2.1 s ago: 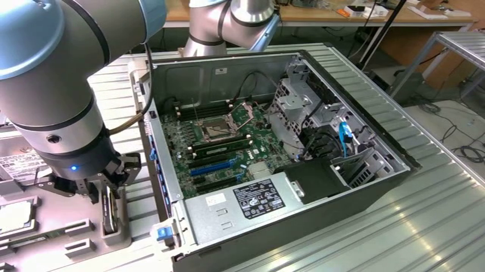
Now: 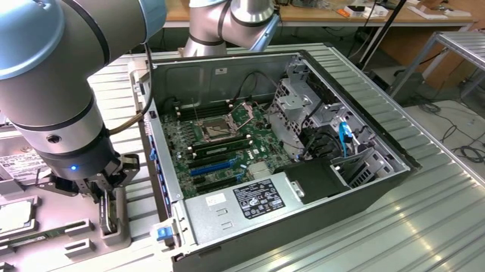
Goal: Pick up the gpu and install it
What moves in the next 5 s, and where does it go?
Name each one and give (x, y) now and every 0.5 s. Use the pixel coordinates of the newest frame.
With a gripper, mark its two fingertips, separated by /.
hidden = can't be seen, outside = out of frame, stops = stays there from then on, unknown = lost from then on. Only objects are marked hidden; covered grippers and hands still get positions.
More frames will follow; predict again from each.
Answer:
graphics card: (108, 209) (108, 208) (107, 207) (106, 206) (105, 205) (105, 204) (104, 202) (103, 200) (101, 198) (100, 195) (99, 193)
gripper: (113, 195)/(102, 198) (113, 195)/(102, 197) (113, 194)/(102, 197) (112, 193)/(101, 195) (111, 191)/(99, 193) (110, 189)/(98, 191) (109, 188)/(97, 190) (108, 186)/(96, 188) (106, 183)/(95, 185) (105, 181)/(93, 183) (104, 178)/(91, 180)

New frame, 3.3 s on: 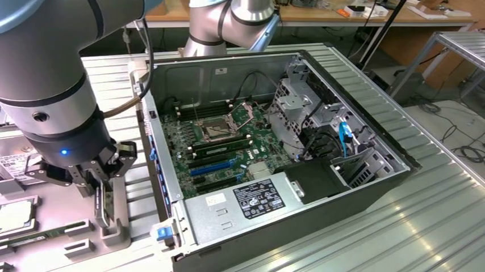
graphics card: (103, 201) (102, 199) (101, 196) (99, 194) (98, 191) (95, 187) (94, 184) (92, 181) (90, 177) (88, 174) (86, 170)
gripper: (108, 187)/(96, 189) (107, 184)/(95, 187) (105, 181)/(93, 184) (104, 179)/(92, 181) (103, 177)/(91, 179) (101, 172)/(88, 175) (99, 169)/(86, 171) (97, 166)/(84, 168) (95, 162)/(81, 164) (93, 158)/(79, 160) (92, 156)/(78, 158)

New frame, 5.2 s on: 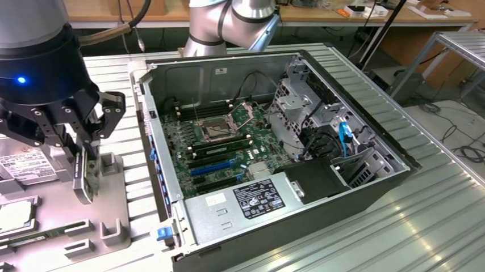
graphics card: (86, 169) (83, 166) (81, 162) (78, 158) (76, 155) (73, 150) (70, 145) (67, 140) (65, 137) stops
gripper: (92, 154)/(77, 156) (90, 151)/(75, 153) (87, 146)/(72, 148) (85, 142)/(69, 144) (82, 137)/(65, 139) (78, 132)/(61, 133) (75, 127)/(58, 129) (72, 121)/(54, 123) (71, 118)/(52, 120) stops

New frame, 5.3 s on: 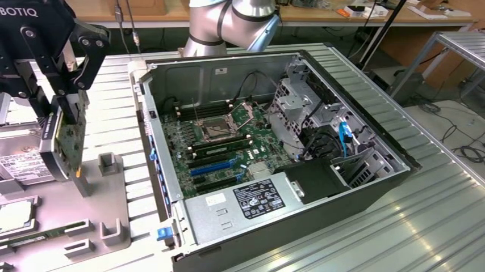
graphics card: (64, 136) (71, 135) (77, 135) (85, 134) (94, 132) (100, 131) (106, 130) (111, 129) (114, 127) (119, 126) (123, 125)
gripper: (70, 118)/(52, 120) (75, 117)/(57, 119) (85, 116)/(67, 117) (90, 115)/(73, 117) (99, 114)/(82, 115) (106, 113)/(89, 114) (112, 112)/(96, 113) (117, 111)/(100, 112) (120, 110)/(103, 112) (124, 110)/(108, 111) (129, 109)/(113, 110)

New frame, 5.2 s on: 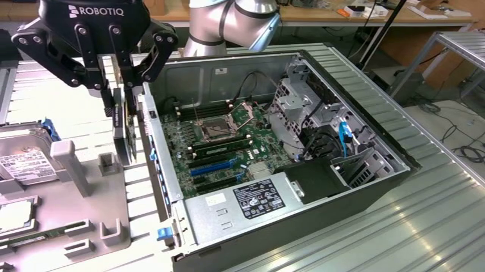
graphics card: (124, 125) (130, 123) (136, 122) (141, 121) (146, 120) (151, 119) (156, 117) (157, 117) (160, 116) (167, 115) (175, 114)
gripper: (131, 108)/(115, 110) (135, 108)/(119, 109) (142, 107)/(127, 108) (147, 106)/(132, 108) (154, 105)/(139, 107) (158, 104)/(144, 106) (162, 104)/(148, 105) (162, 104)/(148, 105) (165, 104)/(150, 105) (172, 102)/(158, 104) (180, 101)/(166, 103)

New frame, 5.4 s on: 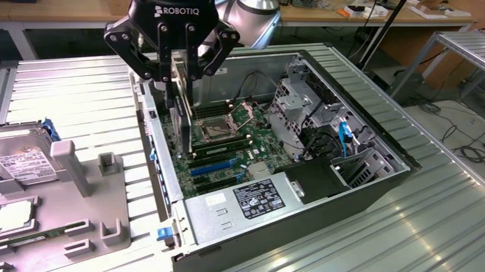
graphics card: (181, 113) (187, 111) (192, 110) (199, 110) (205, 109) (211, 108) (217, 107) (223, 106) (229, 105) (234, 104) (240, 103)
gripper: (186, 101)/(172, 102) (192, 100)/(179, 101) (198, 99)/(184, 100) (203, 98)/(190, 99) (208, 97)/(195, 98) (214, 97)/(201, 98) (221, 96)/(208, 97) (228, 94)/(216, 96) (232, 94)/(220, 95) (236, 93)/(225, 94) (242, 92)/(230, 94)

